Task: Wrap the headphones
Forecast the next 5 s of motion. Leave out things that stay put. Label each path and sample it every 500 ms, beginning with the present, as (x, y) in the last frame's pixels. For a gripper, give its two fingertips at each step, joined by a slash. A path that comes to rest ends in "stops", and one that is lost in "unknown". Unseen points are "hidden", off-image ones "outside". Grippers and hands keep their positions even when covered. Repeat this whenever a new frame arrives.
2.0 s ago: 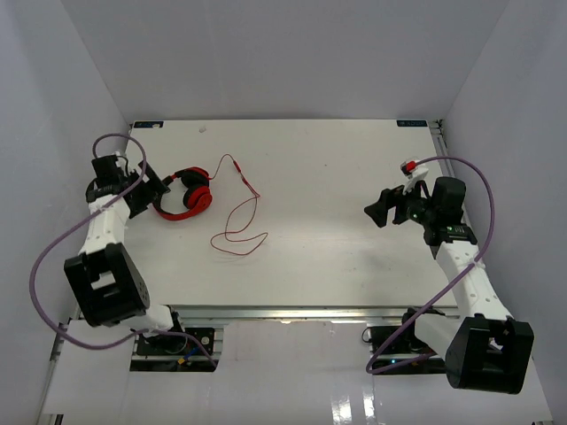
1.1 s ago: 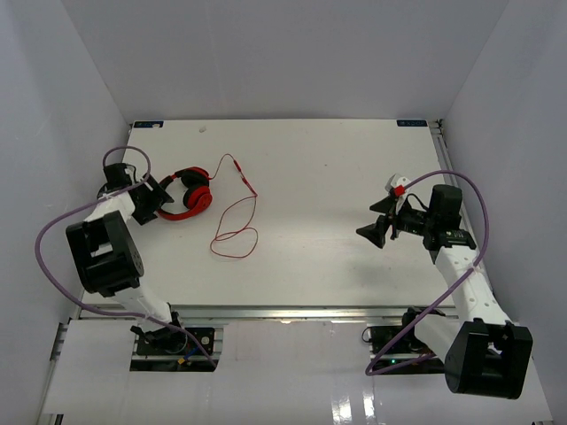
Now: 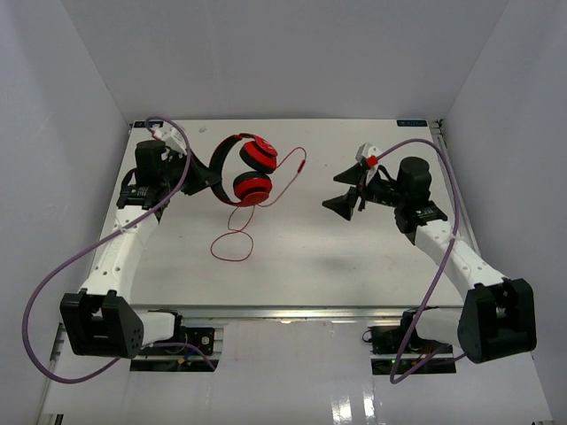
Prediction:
red wired headphones: (246, 170) (273, 162) (289, 133) (306, 111) (303, 110) (299, 109) (297, 108) (295, 102) (293, 94) (293, 90) (278, 94)
robot's left gripper: (220, 178)/(220, 178) (251, 180)/(251, 180) (279, 139)/(279, 139) (292, 122)/(292, 122) (281, 121)/(281, 121) (275, 121)/(275, 121) (270, 119)/(270, 119) (267, 110)/(267, 110) (260, 99)/(260, 99) (263, 99)/(263, 99) (252, 113)/(252, 113)
robot's right gripper: (322, 202)/(333, 179) (300, 192)/(306, 169) (287, 186)/(286, 171) (275, 182)/(283, 163) (333, 166)/(355, 155) (325, 219)/(332, 197) (331, 259)/(322, 230) (337, 246)/(331, 218) (341, 262)/(339, 232) (327, 259)/(324, 232) (323, 230)/(323, 229)

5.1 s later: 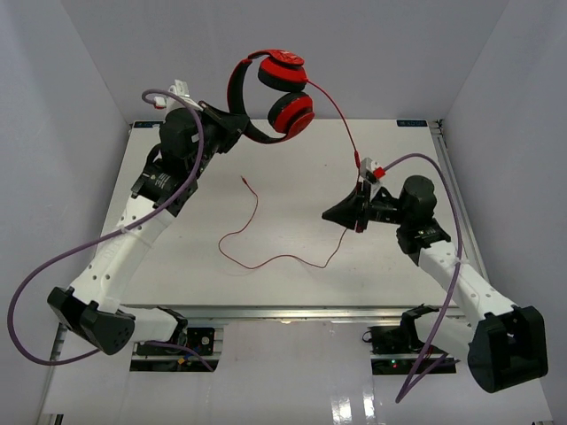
red wired headphones: (275, 95) (278, 146) (297, 202) (305, 223) (309, 222) (317, 210) (340, 157) (317, 115) (279, 75) (289, 129) (301, 189)
robot's left gripper: (246, 117)/(246, 117) (242, 145)/(242, 145) (266, 193)/(266, 193) (279, 205)/(279, 205) (283, 204)/(283, 204) (293, 186)/(293, 186) (318, 133)/(318, 133) (290, 105)/(290, 105) (242, 98)/(242, 98) (251, 143)/(251, 143) (273, 173)/(273, 173)
robot's right gripper: (321, 215)/(321, 214) (362, 190)/(362, 189) (341, 144)/(341, 144) (350, 142)/(350, 141) (346, 150)/(347, 150) (320, 177)/(320, 176) (306, 191)/(305, 187) (293, 210)/(293, 209) (292, 214)/(292, 213) (313, 170)/(314, 170) (343, 157)/(343, 157)

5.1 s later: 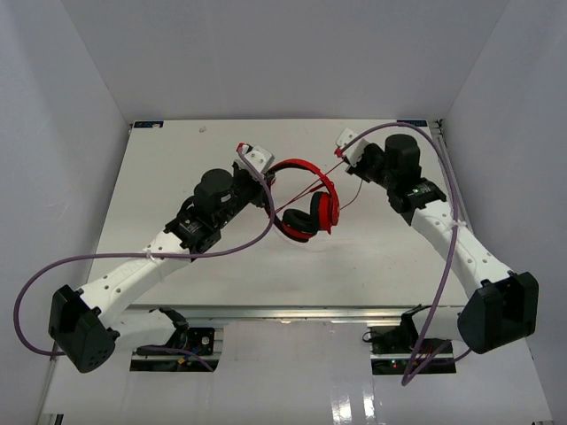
red wired headphones: (304, 201) (322, 174) (321, 109) (309, 105) (304, 165) (311, 200) (325, 197) (333, 149) (318, 137) (316, 201) (318, 230)
robot's left gripper: (274, 174)/(274, 174) (305, 151)/(305, 151) (285, 98)/(285, 98) (252, 90)/(252, 90) (273, 153)/(273, 153) (281, 179)/(281, 179) (301, 175)/(301, 175) (296, 128)/(296, 128) (279, 138)/(279, 138) (287, 194)/(287, 194) (298, 219)/(298, 219)
robot's right gripper: (351, 156)/(351, 155) (314, 180)/(314, 179) (298, 204)/(297, 203) (300, 197)/(300, 196) (334, 176)/(335, 176) (352, 165)/(352, 164) (326, 190)/(326, 190) (317, 206)/(317, 206) (305, 201)/(306, 200) (335, 214)/(335, 213) (324, 225)/(324, 224)

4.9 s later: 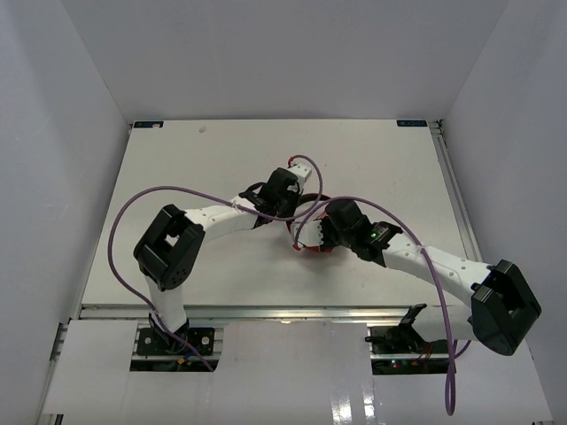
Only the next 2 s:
red wired headphones: (316, 224) (321, 246) (322, 252) (319, 249) (315, 243)
robot's left gripper: (293, 210)/(293, 210) (303, 230)/(303, 230) (302, 235)/(302, 235) (284, 211)/(300, 219) (274, 192)/(295, 201)
robot's right gripper: (330, 223)/(330, 222) (318, 233)/(318, 232) (322, 237)/(319, 225) (320, 217)/(319, 201) (348, 204)/(364, 180)

